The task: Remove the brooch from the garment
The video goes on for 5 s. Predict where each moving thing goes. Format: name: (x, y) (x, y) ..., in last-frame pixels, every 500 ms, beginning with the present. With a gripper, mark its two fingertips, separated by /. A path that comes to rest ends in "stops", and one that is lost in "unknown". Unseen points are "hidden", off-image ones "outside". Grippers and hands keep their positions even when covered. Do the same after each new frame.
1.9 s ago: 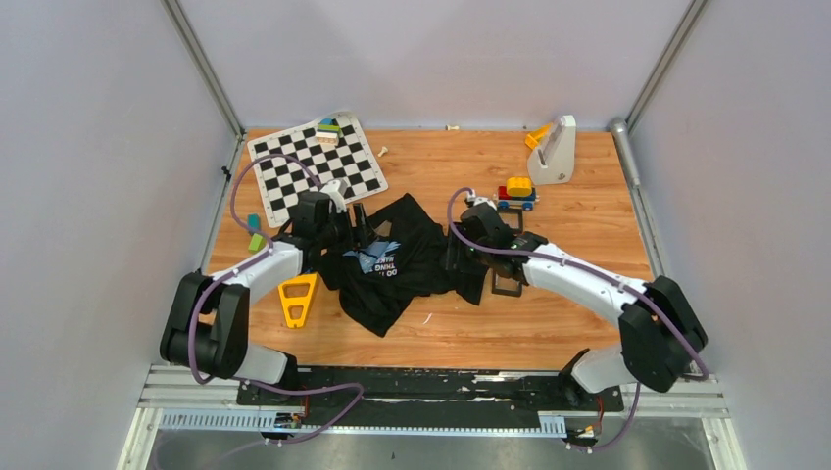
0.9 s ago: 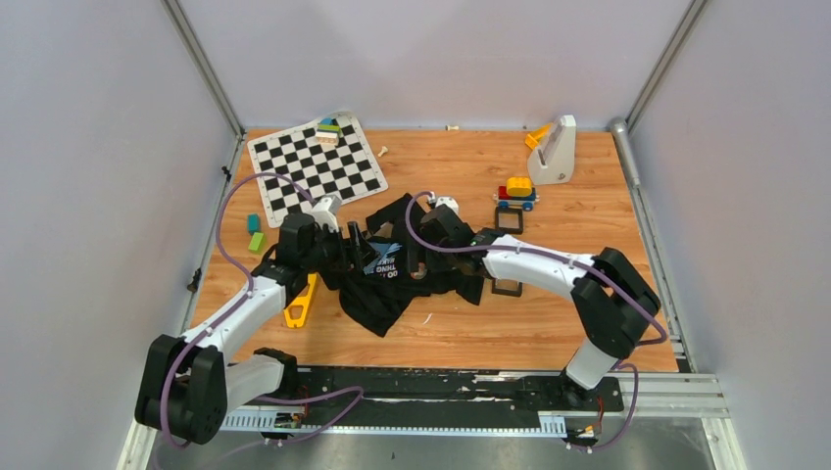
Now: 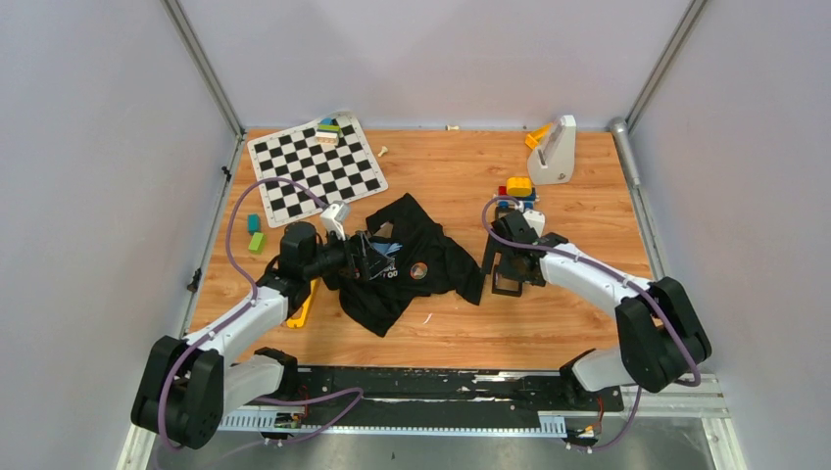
black square hinged display box: (506, 282) (506, 282) (503, 282) (503, 284) (500, 280) (464, 259) (445, 243) (439, 246) stops
robot's left gripper: (372, 254)/(392, 260) (372, 255)/(392, 261) (373, 254)/(393, 261) (373, 254)/(393, 261) (375, 255)/(393, 261) (404, 262)/(415, 269) (420, 248)/(421, 251) (427, 236)/(424, 234) (434, 240)/(430, 235) stops
robot's right gripper: (490, 270)/(528, 279) (494, 275)/(522, 281) (489, 274)/(518, 279) (487, 280)/(521, 285) (487, 278)/(515, 282) (451, 252)/(469, 259) (438, 237)/(444, 245) (436, 240)/(439, 248) stops

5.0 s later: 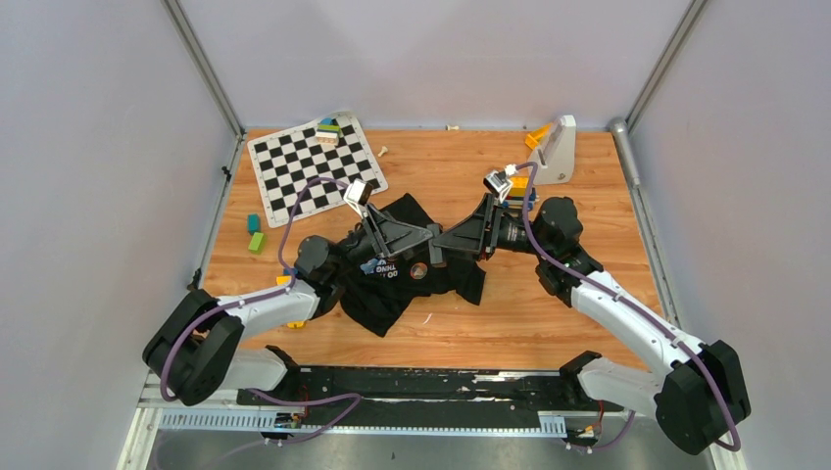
black square hinged display box: (436, 245) (436, 248) (439, 248) (440, 243) (441, 243) (440, 245) (446, 254) (445, 258) (444, 262) (442, 270) (443, 274)
robot's left gripper: (440, 236)/(433, 232) (439, 236)/(433, 232) (440, 236)/(432, 233) (438, 234)/(435, 232) (438, 236)/(437, 233) (438, 236)/(438, 232) (441, 242)/(444, 240) (436, 250)/(443, 248) (430, 249)/(444, 248) (429, 263)/(445, 260) (435, 267)/(450, 262)
robot's right gripper: (433, 241)/(434, 247) (434, 243)/(434, 248) (438, 243)/(436, 249) (437, 239)/(436, 245) (435, 239)/(436, 245) (434, 242)/(437, 247) (433, 251)/(443, 256) (443, 251)/(458, 252) (439, 265)/(455, 262) (446, 258)/(457, 257) (452, 266)/(463, 265)

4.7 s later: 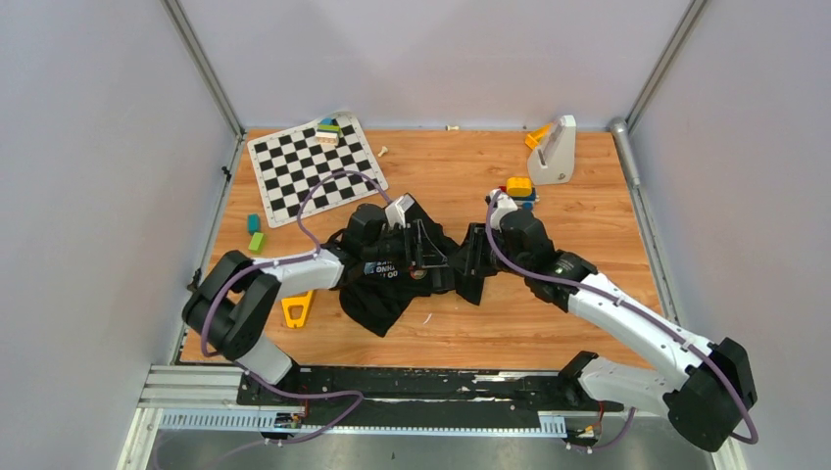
black square hinged display box: (441, 274) (444, 275) (444, 275) (443, 274) (447, 269) (455, 257) (450, 250) (449, 249) (458, 244) (482, 255) (491, 267)
robot's left gripper: (433, 265)/(448, 262) (436, 267)/(450, 262) (436, 267)/(450, 262) (435, 267)/(449, 262) (436, 266)/(449, 260) (439, 246)/(449, 241) (433, 239)/(439, 235) (432, 240)/(439, 236) (414, 242)/(424, 237) (411, 255)/(431, 263) (405, 267)/(424, 279)
robot's right gripper: (449, 261)/(460, 260) (452, 271)/(464, 271) (451, 275)/(461, 275) (451, 267)/(458, 267) (455, 265)/(460, 265) (471, 255)/(481, 256) (465, 253)/(478, 253) (461, 256)/(463, 256) (478, 251)/(480, 251) (505, 262)/(507, 262) (510, 274)/(513, 274)

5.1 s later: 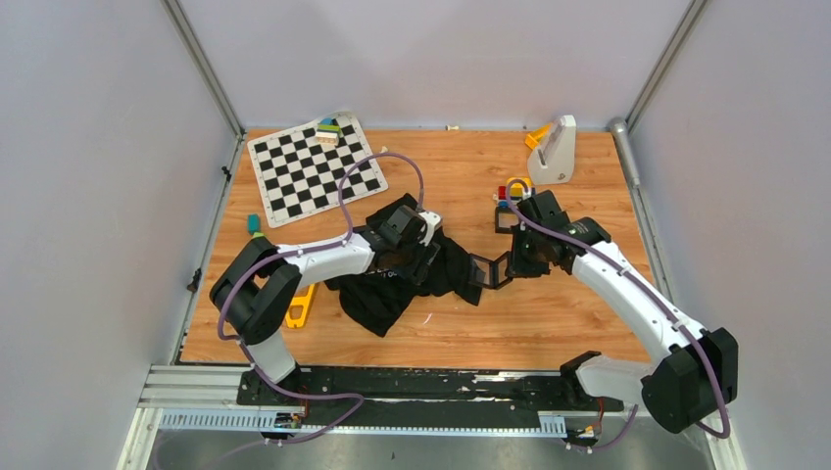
black square hinged display box: (491, 270) (490, 271) (484, 276) (478, 278) (476, 278) (476, 279) (482, 279) (494, 279) stops
robot's left gripper: (406, 266)/(425, 277) (410, 268)/(422, 276) (420, 254)/(432, 263) (453, 258)/(462, 268) (461, 269)/(470, 279) (463, 274)/(471, 286) (462, 268)/(478, 292) (463, 272)/(474, 284) (466, 282)/(466, 282) stops
robot's right gripper: (509, 274)/(511, 274) (508, 273)/(510, 273) (503, 277)/(506, 277) (494, 276)/(497, 276) (493, 277)/(495, 277) (493, 277)/(496, 277) (498, 275)/(500, 275) (513, 276)/(516, 276) (509, 281)/(519, 281) (505, 273)/(514, 274) (523, 269)/(529, 270)

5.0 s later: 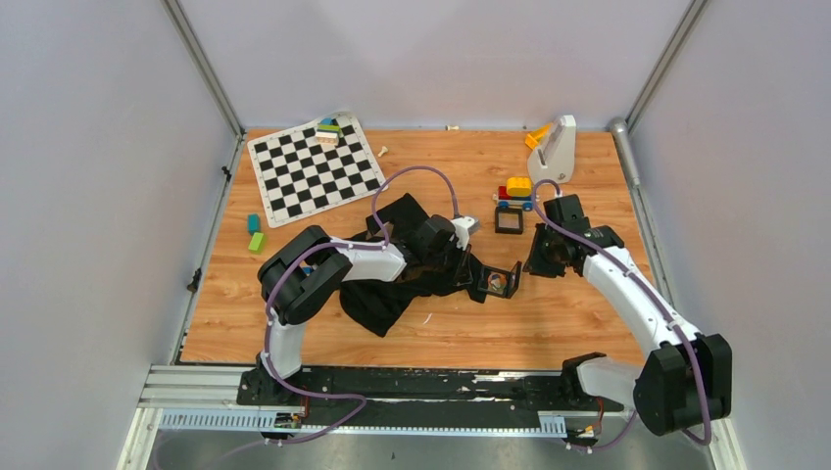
round brown brooch: (496, 282) (496, 282) (496, 282) (500, 282) (503, 282) hidden hidden (506, 247) stops
black square hinged display box: (500, 280) (500, 280) (500, 280) (502, 280) (503, 281) (504, 281) (509, 276) (507, 250) stops
robot's left gripper: (472, 281)/(472, 281) (472, 281)/(472, 281) (473, 281)/(473, 281) (478, 281)/(478, 281) (478, 280)/(478, 280) (448, 263)/(448, 263) (436, 260)/(436, 260) (393, 233)/(398, 234) (295, 223)/(333, 223) (275, 232)/(309, 230) (279, 223)/(313, 223)
robot's right gripper: (524, 269)/(529, 271) (514, 269)/(519, 270) (515, 271)/(522, 273) (508, 268)/(509, 269) (498, 273)/(500, 274) (472, 289)/(480, 290) (491, 287)/(499, 289) (494, 243)/(522, 251) (534, 224)/(572, 236) (546, 234)/(582, 241) (550, 228)/(587, 236)

